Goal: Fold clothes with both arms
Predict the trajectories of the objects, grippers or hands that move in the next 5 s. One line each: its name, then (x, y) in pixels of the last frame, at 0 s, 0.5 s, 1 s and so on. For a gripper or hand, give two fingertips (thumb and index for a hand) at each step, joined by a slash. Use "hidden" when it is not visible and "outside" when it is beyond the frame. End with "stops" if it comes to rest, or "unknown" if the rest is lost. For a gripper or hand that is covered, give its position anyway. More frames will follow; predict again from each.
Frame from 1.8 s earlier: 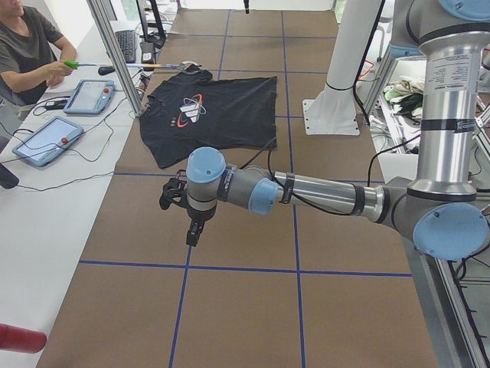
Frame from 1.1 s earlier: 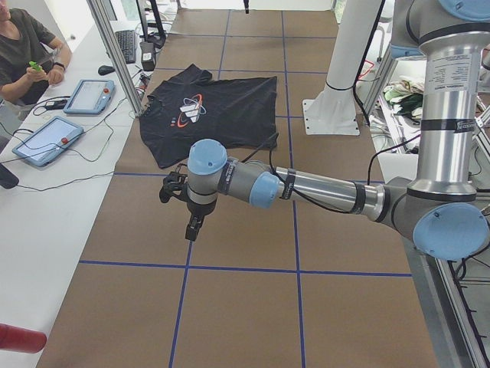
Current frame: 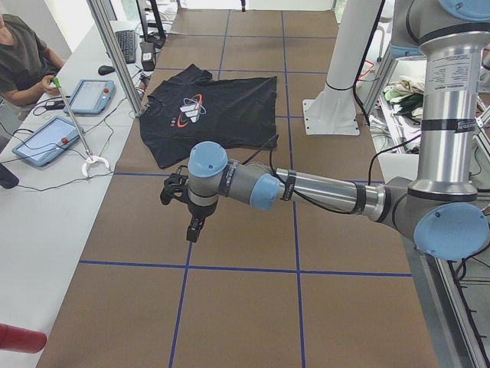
human hand on the left: (54, 78)/(59, 87) (49, 84)/(53, 91) (44, 91)/(47, 96) (42, 94)/(44, 98) (42, 94)/(44, 98) (42, 94)/(44, 98) outside outside outside outside outside
robot's right gripper: (244, 12)/(243, 6) (242, 13)/(241, 7) (238, 16)/(237, 11) (223, 31)/(222, 26) (202, 49)/(202, 44) (195, 59)/(194, 53) (194, 64)/(194, 58) (195, 67)/(194, 61) (193, 68)/(193, 62) stops

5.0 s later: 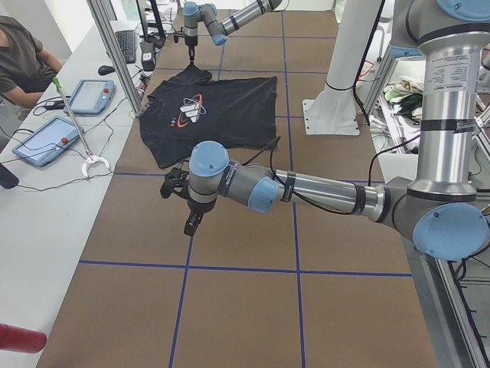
robot's left gripper: (192, 231)/(203, 207) (191, 229)/(203, 205) (191, 226)/(203, 203) (183, 215)/(196, 193) (174, 172)/(186, 153) (180, 158)/(189, 141) (171, 168)/(179, 152) (166, 174)/(171, 162) (162, 171)/(166, 161) (163, 170)/(166, 162) (164, 167)/(164, 165)
robot's right gripper: (192, 65)/(192, 65) (190, 73)/(190, 73) (183, 85)/(183, 85) (181, 89)/(181, 89) (183, 92)/(185, 89) (204, 75)/(206, 71) (221, 62)/(222, 60) stops

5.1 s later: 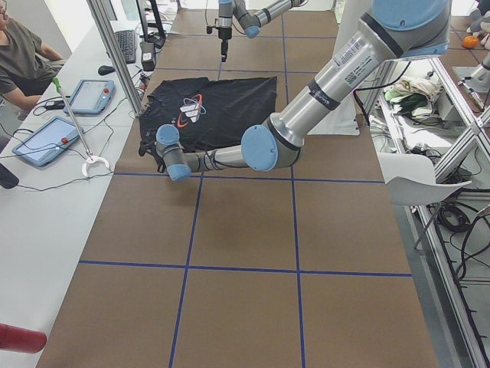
robot's left gripper: (164, 166)/(164, 166) (162, 147)/(162, 147) (171, 120)/(172, 120) (178, 112)/(178, 111) (181, 114)/(182, 101) (192, 121)/(194, 104) (200, 119)/(201, 100) stops
robot's right gripper: (224, 62)/(225, 59) (223, 62)/(225, 59) (223, 63)/(224, 60) (223, 63)/(224, 60) (225, 62)/(227, 59) (244, 64)/(248, 61) (263, 73)/(266, 69) (272, 78)/(275, 73) (275, 79)/(278, 75) stops

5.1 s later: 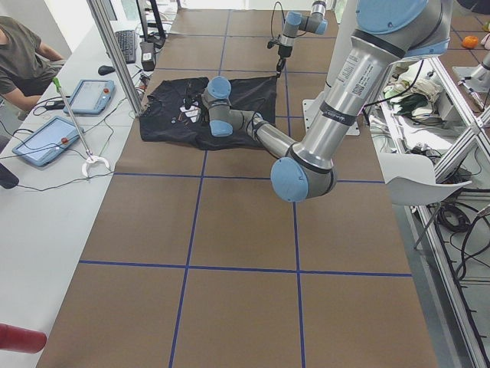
black printed T-shirt: (210, 113) (212, 111) (214, 111) (215, 110) (215, 110) (215, 110) (217, 110) (219, 110) (221, 110) stops
robot's left gripper: (202, 121)/(203, 103) (207, 126)/(208, 107) (240, 145)/(238, 126) (268, 146)/(264, 130) (276, 147)/(274, 135) (277, 148)/(275, 140) (276, 144)/(276, 144) (280, 140)/(280, 140) (284, 128)/(284, 128) (291, 118)/(291, 118) (274, 112)/(274, 111)
robot's right gripper: (277, 77)/(278, 77) (280, 71)/(280, 71) (283, 69)/(283, 69) (283, 69)/(283, 69) (283, 69)/(283, 69) (282, 69)/(282, 69) (282, 68)/(282, 68) (282, 63)/(282, 63) (285, 58)/(285, 58) (290, 51)/(290, 51) (278, 49)/(278, 49)

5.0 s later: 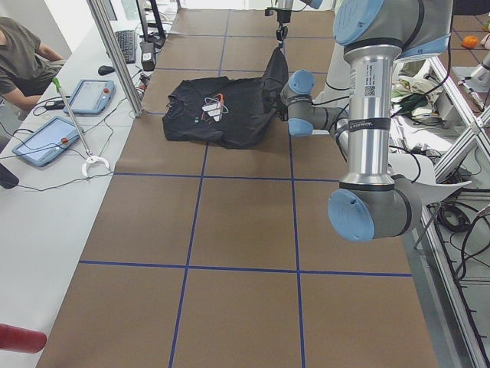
black printed T-shirt: (225, 109) (217, 109) (209, 108) (203, 109) (201, 111) (199, 113) (199, 113) (199, 113) (199, 113) (200, 113) (208, 110)
robot's left gripper: (275, 112)/(275, 111) (237, 117)/(237, 117) (201, 121)/(201, 121) (177, 124)/(177, 124) (164, 133)/(164, 133) (157, 139)/(156, 127) (158, 133)/(157, 117) (159, 132)/(158, 116) (159, 132)/(158, 116) (161, 135)/(160, 119) (163, 140)/(162, 124)
robot's right gripper: (279, 49)/(279, 49) (250, 47)/(250, 47) (219, 47)/(219, 47) (198, 58)/(198, 58) (189, 63)/(189, 62) (180, 64)/(187, 59) (197, 68)/(207, 62) (222, 73)/(231, 69) (232, 79)/(240, 75) (233, 81)/(239, 78) (236, 81)/(237, 80)

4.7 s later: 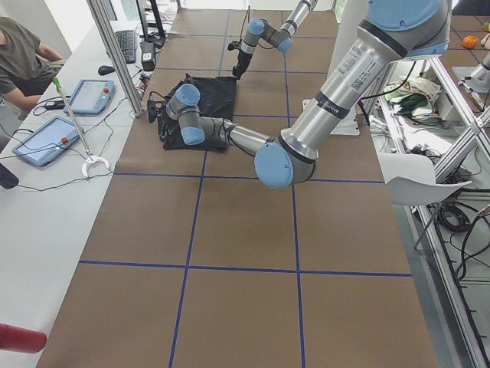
black printed T-shirt: (200, 113) (214, 109) (228, 105) (239, 103) (245, 103) (252, 103) stops
robot's left gripper: (161, 136)/(160, 120) (164, 141)/(163, 125) (167, 135)/(166, 118) (186, 129)/(185, 112) (214, 121)/(212, 105) (233, 133)/(231, 119) (236, 141)/(234, 131) (237, 142)/(235, 134) (236, 140)/(235, 136) (236, 138)/(236, 138) (231, 137)/(231, 137)
robot's right gripper: (234, 81)/(238, 79) (237, 79)/(237, 79) (258, 68)/(258, 68) (302, 75)/(302, 75) (299, 73)/(305, 70) (265, 67)/(274, 65) (239, 71)/(249, 69) stops

